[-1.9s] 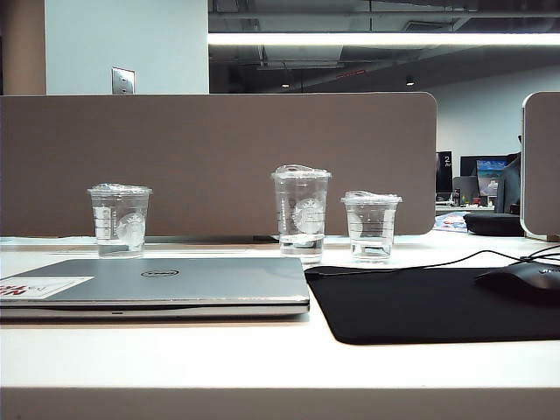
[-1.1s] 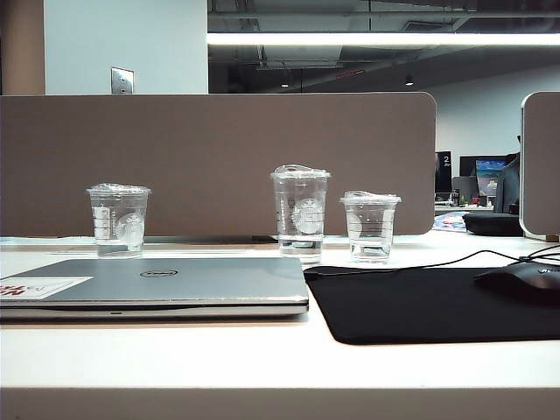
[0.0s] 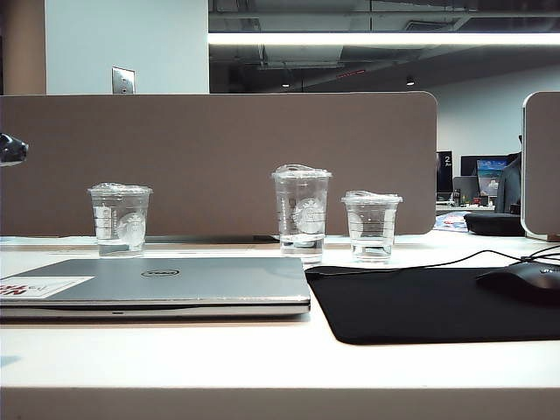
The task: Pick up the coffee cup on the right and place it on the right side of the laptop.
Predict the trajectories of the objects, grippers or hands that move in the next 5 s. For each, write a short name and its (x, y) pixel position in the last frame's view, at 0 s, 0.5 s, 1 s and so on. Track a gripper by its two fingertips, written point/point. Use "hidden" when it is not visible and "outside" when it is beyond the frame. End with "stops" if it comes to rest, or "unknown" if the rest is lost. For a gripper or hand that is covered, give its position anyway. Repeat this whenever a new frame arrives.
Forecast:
small clear lidded plastic cup: (371, 226) (371, 226) (371, 226) (371, 226) (371, 226) (371, 226) (372, 225) (372, 225) (371, 224) (372, 215) (389, 191)
robot's right gripper: outside (558, 31)/outside (417, 145)/(472, 152) (369, 224)/(415, 227) (358, 244)/(401, 245) (352, 242)/(394, 242) (354, 242)/(392, 243) (353, 242)/(392, 243) (356, 242)/(389, 243) (349, 231)/(381, 236) (371, 210)/(406, 216)

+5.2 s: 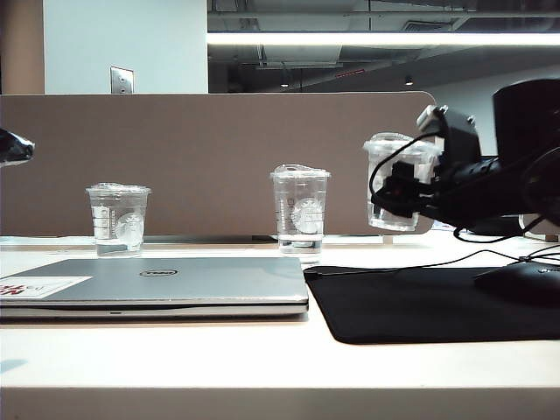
small clear lidded plastic cup: (398, 181) (375, 186) (357, 210) (360, 237) stops
robot's left gripper: (10, 147)/(10, 147) (10, 147)/(10, 147) (10, 147)/(10, 147) (10, 147)/(10, 147) (10, 147)/(10, 147) (10, 147)/(10, 147) (10, 148)/(10, 148) outside outside stops
robot's right gripper: (376, 197)/(411, 204) (347, 209)/(382, 216) (337, 234)/(374, 238) (339, 261)/(376, 262) (336, 281)/(385, 280) (347, 285)/(397, 283) (395, 293)/(453, 290) (437, 220)/(440, 220) (496, 27)/(497, 28) (557, 13)/(558, 14) outside

